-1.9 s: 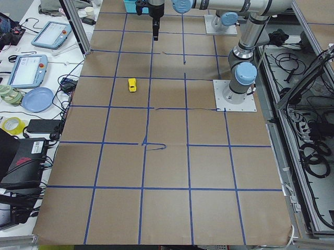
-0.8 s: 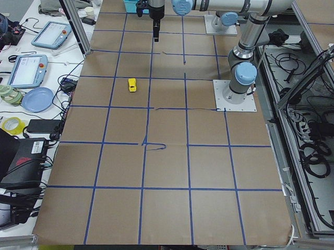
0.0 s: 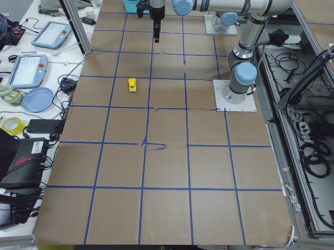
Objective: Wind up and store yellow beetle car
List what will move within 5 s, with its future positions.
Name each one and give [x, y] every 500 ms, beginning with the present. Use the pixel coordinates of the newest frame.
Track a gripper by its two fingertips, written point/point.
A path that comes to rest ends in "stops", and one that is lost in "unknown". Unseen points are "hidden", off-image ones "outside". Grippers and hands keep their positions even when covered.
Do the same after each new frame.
robot's left gripper: [157, 43]/[158, 32] [157, 43]/[157, 33] [157, 44]/[157, 33] [156, 44]/[156, 34] [155, 45]/[155, 35] [153, 47]/[152, 36] [153, 53]/[144, 44] [150, 59]/[136, 55] [144, 68]/[130, 67] [140, 77]/[127, 76] [139, 81]/[126, 82]

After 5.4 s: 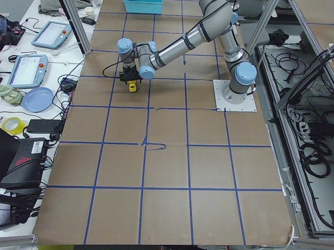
yellow toy beetle car: [133, 85] [132, 85] [131, 85] [128, 79] [130, 73] [133, 68] [133, 70] [132, 73] [131, 77] [130, 81] [130, 87]
robot's left gripper: [140, 83]/[127, 84] [141, 84]/[128, 85] [136, 84]/[127, 85] [130, 79]/[125, 79] [135, 65]/[129, 64] [137, 64]/[132, 64] [137, 69]/[132, 69] [136, 73]/[131, 73] [134, 77]/[129, 77] [134, 83]/[128, 82] [132, 88]/[126, 88]

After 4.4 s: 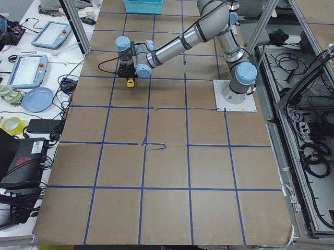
yellow toy beetle car: [130, 81] [130, 86] [129, 91] [130, 88] [133, 77] [135, 65] [137, 59] hidden hidden hidden hidden
robot's left gripper: [134, 82]/[128, 82] [132, 87]/[126, 87] [132, 92]/[126, 92] [132, 96]/[126, 95] [131, 97]/[125, 96] [132, 92]/[119, 89] [128, 86]/[117, 77] [127, 75]/[120, 64] [134, 64]/[130, 53] [145, 53]/[142, 41] [149, 45]/[148, 33]

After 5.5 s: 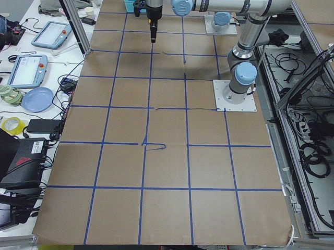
yellow toy beetle car: [151, 21] [151, 21] [151, 20] [150, 19] [146, 13] [141, 4] hidden hidden hidden hidden hidden
robot's right gripper: [151, 4]/[141, 3] [154, 15]/[144, 14] [155, 18]/[144, 18] [154, 21]/[145, 20] [152, 20]/[147, 19] [145, 7]/[140, 6] outside outside [146, 3]/[141, 3] outside outside

